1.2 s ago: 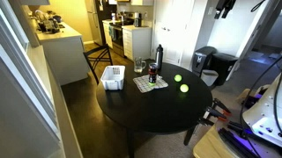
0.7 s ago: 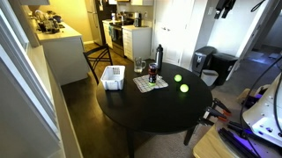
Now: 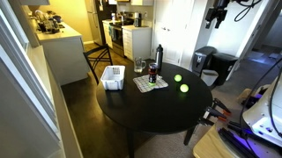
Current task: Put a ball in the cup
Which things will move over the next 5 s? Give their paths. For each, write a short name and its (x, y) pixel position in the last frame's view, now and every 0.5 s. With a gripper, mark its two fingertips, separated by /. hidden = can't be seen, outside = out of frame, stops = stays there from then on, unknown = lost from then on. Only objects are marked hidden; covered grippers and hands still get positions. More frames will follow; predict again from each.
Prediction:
yellow-green tennis ball: (178, 78) (178, 78) (178, 78) (178, 78) (178, 78) (178, 78) (178, 78) (178, 78) (179, 78) (178, 77) (173, 71)
gripper: (216, 29)/(208, 29) (202, 40)/(192, 37) (190, 47)/(181, 45) (186, 57)/(177, 55) (189, 61)/(180, 61) (189, 61)/(180, 61) (188, 69)/(179, 70) (187, 72)/(179, 75) (185, 76)/(177, 79) (182, 77)/(176, 80) (174, 70)/(169, 72)

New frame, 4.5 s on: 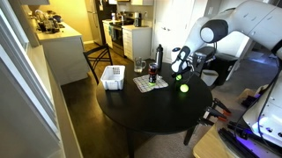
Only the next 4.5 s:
yellow-green tennis ball: (178, 77) (173, 70) (168, 63) (163, 57) (157, 56) (152, 61) (152, 63) (153, 66) hidden hidden
gripper: (181, 77)/(176, 79) (173, 69)/(168, 72) (169, 60)/(164, 63) (165, 57)/(159, 59) (159, 59)/(154, 61) (154, 63)/(149, 66) (155, 62)/(150, 65) (158, 60)/(150, 64) stops

